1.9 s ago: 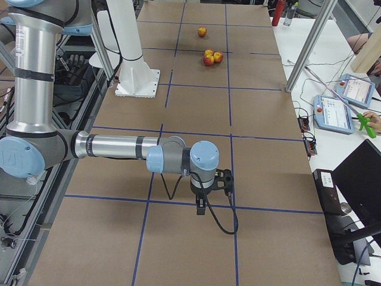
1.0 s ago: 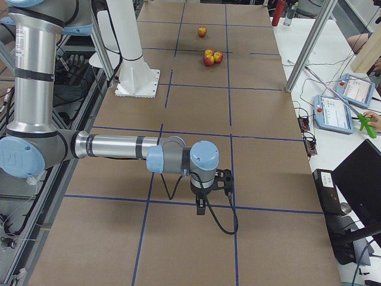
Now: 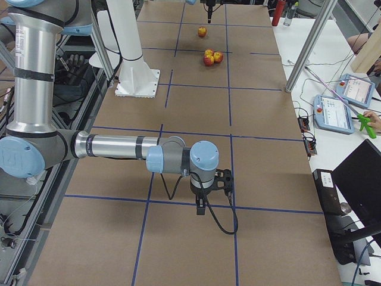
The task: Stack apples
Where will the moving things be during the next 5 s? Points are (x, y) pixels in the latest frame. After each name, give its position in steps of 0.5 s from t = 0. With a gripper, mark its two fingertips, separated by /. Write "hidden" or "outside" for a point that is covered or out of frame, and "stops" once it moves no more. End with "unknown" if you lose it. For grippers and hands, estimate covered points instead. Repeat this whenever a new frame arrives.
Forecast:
red-yellow apple: (202, 32) (202, 32) (202, 32) (202, 32) (203, 31) (208, 32) (212, 36) (212, 42) (212, 47) stops
right gripper: (209, 23)/(210, 20) (206, 28)/(207, 25) (202, 33)/(204, 30) (202, 34)/(203, 30) (202, 33)/(203, 30) (208, 35)/(208, 31) (212, 39)/(212, 35) (212, 45)/(212, 41) (212, 50)/(212, 46) stops

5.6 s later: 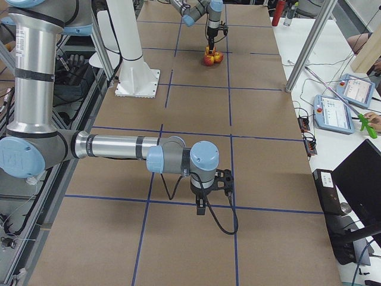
right gripper: (210, 53)/(211, 49) (210, 53)/(211, 49) (211, 52)/(211, 48) (211, 46)/(212, 42) (212, 38)/(212, 34) (213, 22)/(213, 18) (214, 10)/(214, 6) outside outside outside outside

